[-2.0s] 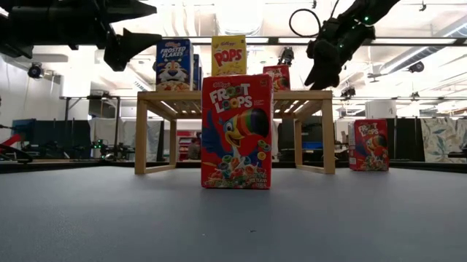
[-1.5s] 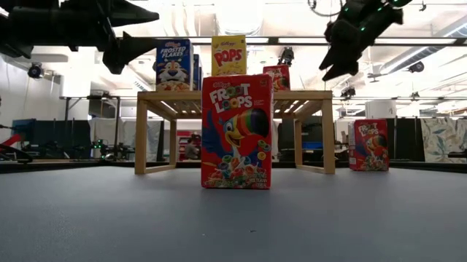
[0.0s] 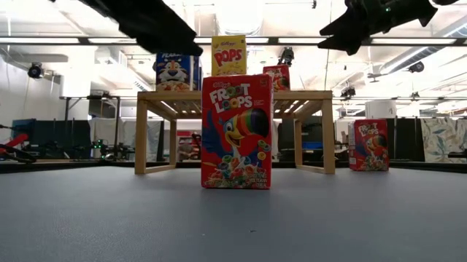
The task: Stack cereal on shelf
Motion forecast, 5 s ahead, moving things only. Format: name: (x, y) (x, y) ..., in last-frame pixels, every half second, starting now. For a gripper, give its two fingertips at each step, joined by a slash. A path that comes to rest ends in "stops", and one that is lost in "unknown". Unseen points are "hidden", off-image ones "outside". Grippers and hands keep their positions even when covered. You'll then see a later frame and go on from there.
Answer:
red Froot Loops cereal box: (236, 132) (236, 132) (236, 132) (236, 130) (235, 129) (234, 112) (224, 48) (222, 16) (226, 11) (227, 15) (226, 21)
robot's left gripper: (197, 53)/(191, 40) (216, 53)/(205, 33) (204, 82)/(193, 65) (215, 104)/(207, 91) (241, 126)/(233, 118) (237, 113)/(234, 108) (223, 42)/(219, 27) (218, 17)/(217, 2) (221, 11)/outside (223, 18)/(224, 4) (223, 22)/(226, 10)
robot's right gripper: (322, 31)/(319, 43) (322, 32)/(319, 44) (323, 31)/(318, 43) (321, 31)/(316, 44) (319, 31)/(313, 44) (319, 20)/(311, 35) outside/(311, 11) outside/(310, 11) (310, 16)/(294, 34) (279, 26)/(268, 45) (266, 22)/(254, 45)

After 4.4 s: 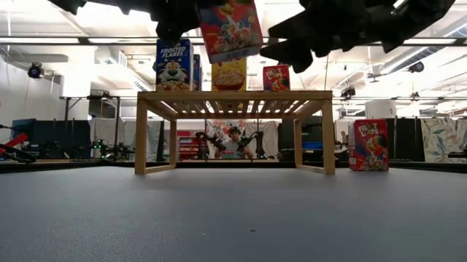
red Froot Loops cereal box: (228, 14) (226, 20) (227, 21) (228, 21) (228, 18) (236, 20) (270, 22) (295, 32) (290, 70) (280, 74) (282, 75)
robot's left gripper: (222, 12)/outside (224, 20)/(226, 7) (222, 24)/(226, 12) (224, 21)/(227, 8) (225, 16)/(228, 3) (215, 21)/(218, 1) (178, 11)/outside outside outside (165, 4)/outside (165, 4)/outside
robot's right gripper: (283, 24)/(272, 44) (268, 25)/(257, 47) (263, 20)/(252, 45) (256, 22)/(248, 44) (256, 19)/(250, 34) (263, 20)/(256, 33) (290, 12)/(286, 21) (306, 37)/(304, 42) (299, 74)/(296, 78) (292, 82)/(289, 86) (293, 81)/(290, 86)

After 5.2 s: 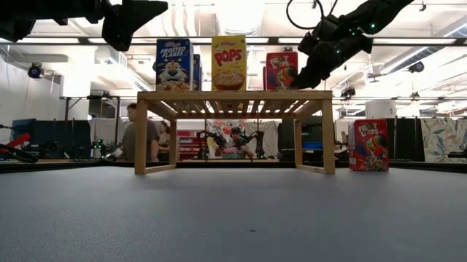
robot's left gripper: (165, 4)/outside (165, 6)/outside (165, 8)/outside (165, 8)/outside (165, 9)/outside (166, 12)/outside (169, 15)/outside (168, 4)/outside stops
robot's right gripper: (294, 82)/(290, 87) (296, 77)/(293, 83) (308, 64)/(304, 71) (324, 57)/(323, 60) (341, 67)/(338, 71) (352, 71)/(350, 74) (363, 75)/(361, 77) (363, 75)/(362, 78) (363, 76)/(362, 78) stops

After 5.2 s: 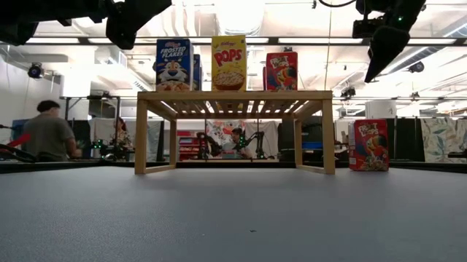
robot's right gripper: (366, 77)/(364, 80) (368, 78)/(365, 81) (374, 95)/(365, 98) (361, 113)/(351, 112) (359, 117)/(351, 119) (361, 110)/(352, 113) (361, 122)/(352, 123) (362, 129)/(354, 130) (355, 125)/(351, 125) (355, 115)/(353, 116) (354, 113)/(349, 116)

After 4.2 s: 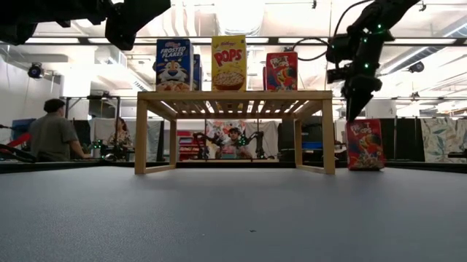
red Froot Loops cereal box: (365, 144) (365, 144) (366, 145) (366, 145) (361, 138) (362, 109) (343, 49) (319, 29) (299, 47) (291, 60) (290, 64)
robot's right gripper: (350, 117)/(347, 118) (357, 116)/(354, 118) (357, 116)/(352, 120) (362, 131)/(358, 133) (356, 125)/(354, 126) (357, 96)/(357, 98) (345, 38)/(344, 42) (327, 8)/(323, 14) (305, 26)/(301, 31) (297, 45)/(293, 49) (296, 44)/(291, 50)

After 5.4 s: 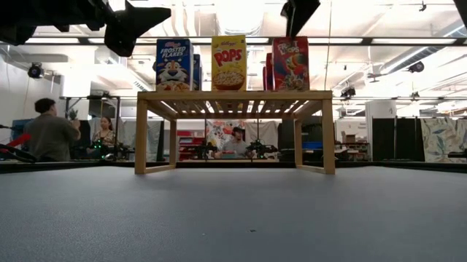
robot's left gripper: (168, 12)/outside (167, 10)/outside outside (116, 30)/(104, 12) (109, 57)/(100, 46) (107, 57)/(102, 50) (106, 68)/(106, 67) (105, 75)/(105, 75) (106, 71)/(106, 71) stops
robot's right gripper: (297, 37)/(292, 42) outside outside outside (359, 56)/(349, 62) (371, 63)/(363, 69) (371, 68)/(370, 68) (368, 71)/(368, 71) stops

